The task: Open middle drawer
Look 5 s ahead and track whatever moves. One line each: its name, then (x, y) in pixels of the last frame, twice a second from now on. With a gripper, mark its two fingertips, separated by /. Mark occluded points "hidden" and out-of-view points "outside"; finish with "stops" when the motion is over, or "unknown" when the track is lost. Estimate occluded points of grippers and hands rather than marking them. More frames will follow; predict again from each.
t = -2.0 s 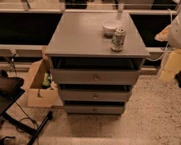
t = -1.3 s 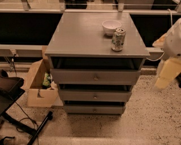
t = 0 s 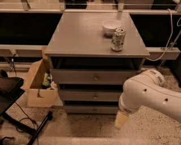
robot gripper: (117, 128)/(126, 90) (111, 126)/(120, 91) (102, 125)/(108, 92) (99, 121)/(103, 91) (99, 117)/(102, 89) (101, 111)/(105, 86) (102, 109)/(106, 86) (103, 109)/(106, 86) (103, 110)/(106, 86) (102, 108)/(105, 87) (104, 105)/(105, 89)

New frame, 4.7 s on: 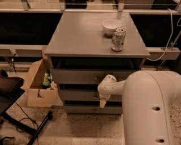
grey wooden drawer with knob: (95, 94) (95, 95) (95, 96) (95, 96) (95, 96) (95, 96) (95, 96) (95, 96) (95, 98) stops
robot gripper: (102, 108)/(104, 88) (105, 103)/(106, 90) (107, 99)/(108, 93) (107, 99)/(108, 93) (107, 99)/(108, 93) (106, 110)/(109, 90) (106, 111)/(109, 90) (107, 108)/(109, 92) (108, 104)/(109, 98) stops

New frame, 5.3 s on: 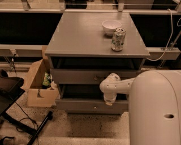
grey wooden drawer with knob: (95, 99) (95, 99) (95, 99) (95, 99) (95, 99) (95, 100) (95, 101) (95, 102) (95, 102) (95, 103) (95, 104)
robot gripper: (109, 105)/(109, 99) (109, 109)/(110, 97) (109, 113)/(111, 94) (111, 116)/(113, 94) (113, 112)/(115, 100) (114, 110)/(116, 104) (115, 111)/(116, 105) (116, 113)/(116, 107) (115, 113)/(116, 107) (115, 115)/(116, 109) (116, 117)/(116, 111)

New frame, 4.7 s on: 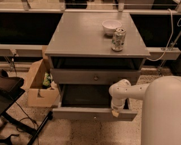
grey wooden drawer with knob: (95, 104) (95, 105) (95, 105) (95, 105) (95, 105) (95, 105) (95, 105) (95, 106) (95, 106) (95, 107) (95, 108)
robot gripper: (115, 116)/(116, 110) (116, 117)/(116, 112) (116, 118)/(117, 112) (116, 118)/(117, 112) (116, 118)/(117, 112) (116, 118)/(117, 112) (113, 123)/(117, 108) (111, 129)/(117, 103) (114, 132)/(120, 106) (117, 132)/(121, 113) (119, 128)/(120, 121)

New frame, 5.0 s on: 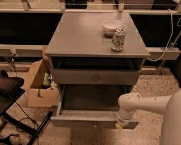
robot gripper: (119, 128)/(120, 121) (119, 128)/(120, 121) (119, 128)/(120, 121) (118, 130)/(121, 119) (115, 135)/(121, 114) (113, 139)/(122, 111) (113, 139)/(122, 111) (113, 138)/(121, 112) (113, 136)/(120, 111) (111, 135)/(118, 108) (109, 134)/(116, 105)

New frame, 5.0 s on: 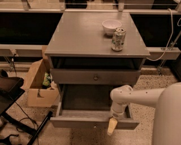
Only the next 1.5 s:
robot gripper: (109, 134)/(116, 105) (116, 129)/(122, 99) (123, 124)/(128, 93) (128, 121)/(132, 89)

